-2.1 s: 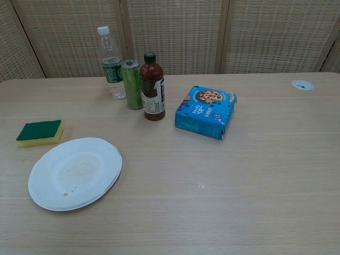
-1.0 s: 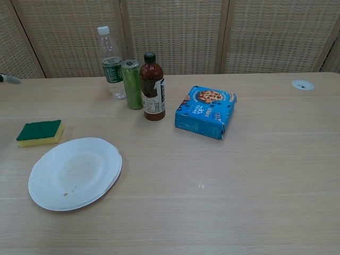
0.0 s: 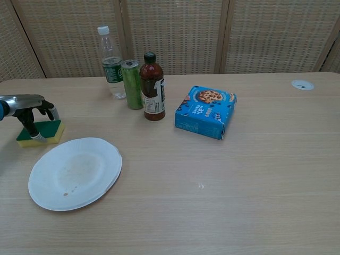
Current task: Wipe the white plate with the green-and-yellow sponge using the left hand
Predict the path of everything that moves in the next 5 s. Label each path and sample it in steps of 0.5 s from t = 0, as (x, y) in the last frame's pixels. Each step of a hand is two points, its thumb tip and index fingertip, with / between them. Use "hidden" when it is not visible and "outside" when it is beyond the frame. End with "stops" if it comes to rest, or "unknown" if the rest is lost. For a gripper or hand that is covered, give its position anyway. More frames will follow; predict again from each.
green-and-yellow sponge: (41, 133) (39, 128) (44, 127) (56, 154) (73, 178) (83, 179) (90, 170) (91, 178) (84, 163) (82, 174) (82, 171)
left robot hand: (46, 141)/(57, 120) (49, 135)/(56, 113) (52, 137)/(64, 112) (61, 168)/(82, 138) (78, 192)/(96, 162) (87, 192)/(104, 161) (95, 182)/(109, 151) (97, 190)/(110, 159) (90, 175)/(102, 142) (88, 185)/(100, 153) (88, 183)/(101, 152)

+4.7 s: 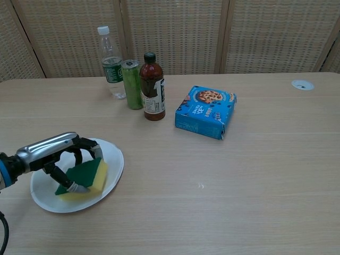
green-and-yellow sponge: (82, 180) (82, 165) (63, 174) (58, 173) (51, 178) (51, 183) (57, 171) (55, 181) (59, 177) (63, 174) (62, 180)
white plate: (77, 176) (79, 174) (75, 179) (76, 182) (79, 183) (79, 182) (82, 183) (82, 183) (83, 181) stops
left robot hand: (89, 191)/(101, 160) (88, 178)/(100, 147) (67, 190)/(86, 161) (60, 190)/(83, 163) (52, 196)/(78, 170) (50, 201)/(78, 176) (59, 188)/(83, 162) (55, 198)/(82, 173) (60, 195)/(86, 170) (65, 191)/(90, 166) (60, 196)/(88, 173)

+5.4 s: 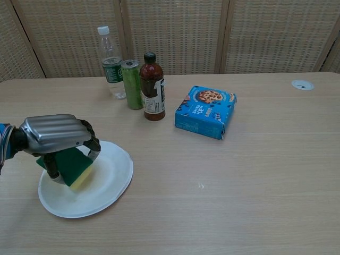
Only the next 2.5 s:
green-and-yellow sponge: (65, 167) (67, 177) (59, 162) (37, 139) (31, 143) (41, 141)
left robot hand: (65, 183)/(90, 161) (64, 193)/(91, 171) (58, 177)/(82, 155) (43, 154)/(60, 131) (28, 154)/(50, 122) (23, 150)/(56, 105)

